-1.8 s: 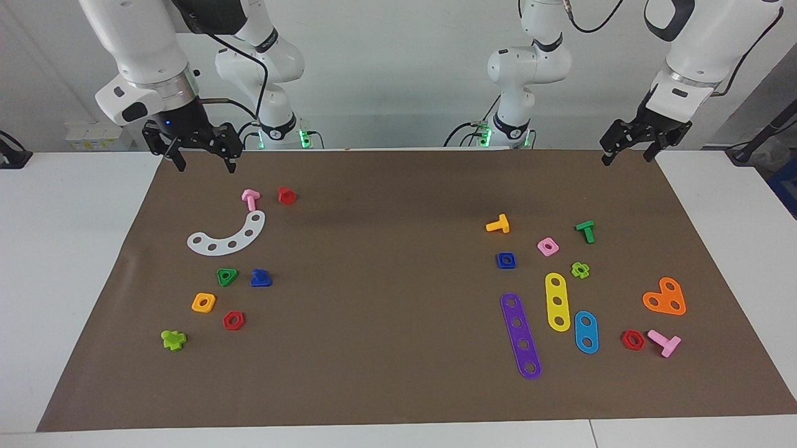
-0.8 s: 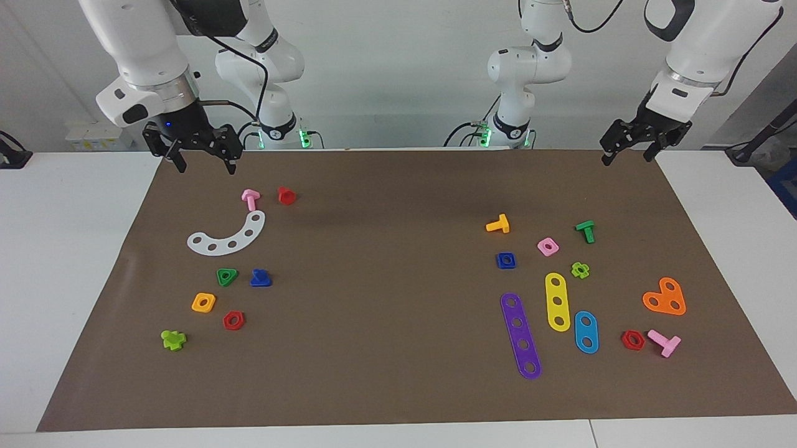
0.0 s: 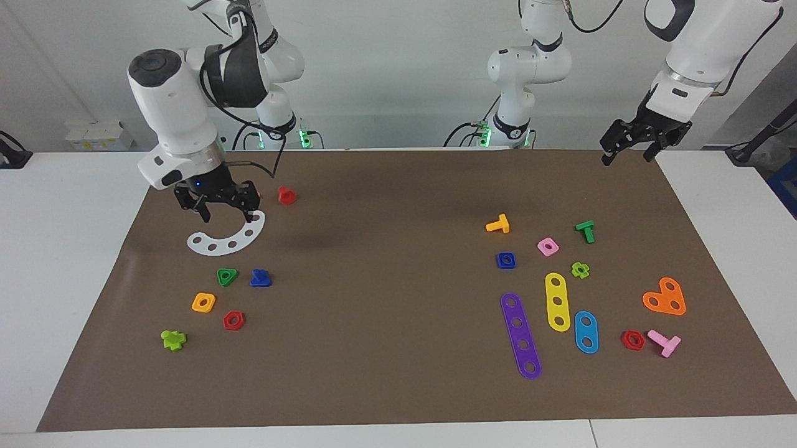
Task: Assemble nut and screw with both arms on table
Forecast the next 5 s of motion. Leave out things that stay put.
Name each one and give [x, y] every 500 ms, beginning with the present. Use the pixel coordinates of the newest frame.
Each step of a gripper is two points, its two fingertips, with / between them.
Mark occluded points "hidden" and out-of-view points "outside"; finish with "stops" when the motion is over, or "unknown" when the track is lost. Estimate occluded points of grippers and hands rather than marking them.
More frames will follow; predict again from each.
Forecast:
blue screw with triangular head: [260, 279] [260, 279] [260, 279] [260, 279] [265, 279] [285, 278] [342, 263] [386, 249] [406, 247] stops
robot's left gripper: [609, 162]/[648, 158] [609, 162]/[648, 158] [608, 162]/[647, 158] [609, 162]/[647, 158] [607, 163]/[645, 159] [589, 188]/[625, 185] [544, 239]/[578, 236] [523, 250]/[555, 247] [502, 265]/[531, 263] [499, 265]/[525, 264] [499, 264]/[523, 265]
robot's right gripper: [218, 241]/[255, 241] [231, 277]/[266, 277] [241, 281]/[273, 280] [246, 280]/[274, 279] [253, 280]/[267, 280] [273, 279]/[280, 279] [341, 262]/[348, 263] [383, 249]/[390, 250] [407, 243]/[413, 244] [388, 244]/[416, 250] [329, 244]/[364, 250]

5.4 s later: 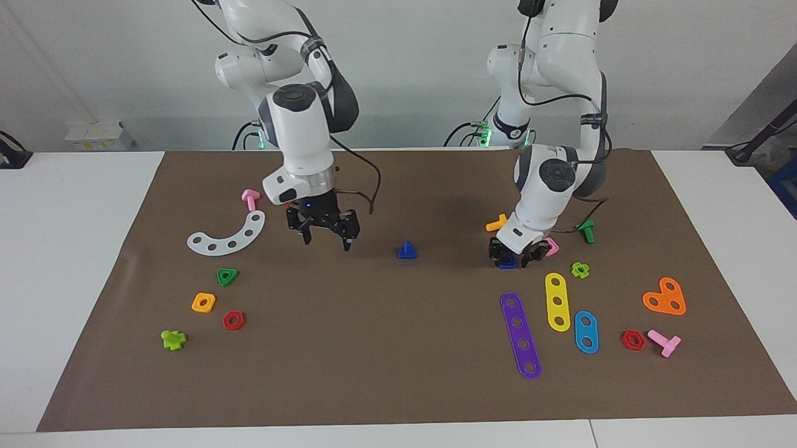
blue square nut: [506, 260] [506, 260] [507, 259] [470, 249] [433, 240] [419, 240] [411, 243] stops
robot's left gripper: [496, 263]/[520, 265] [498, 262]/[517, 264] [500, 260]/[516, 262] [453, 249]/[470, 248] [408, 243]/[425, 241] [400, 247]/[416, 246] [399, 247]/[414, 245] [395, 248]/[418, 246] [420, 249]/[454, 243] [533, 212]/[571, 210] [577, 164]/[613, 162]
robot's right gripper: [257, 231]/[296, 236] [195, 192]/[238, 194] [179, 174]/[225, 177] stops

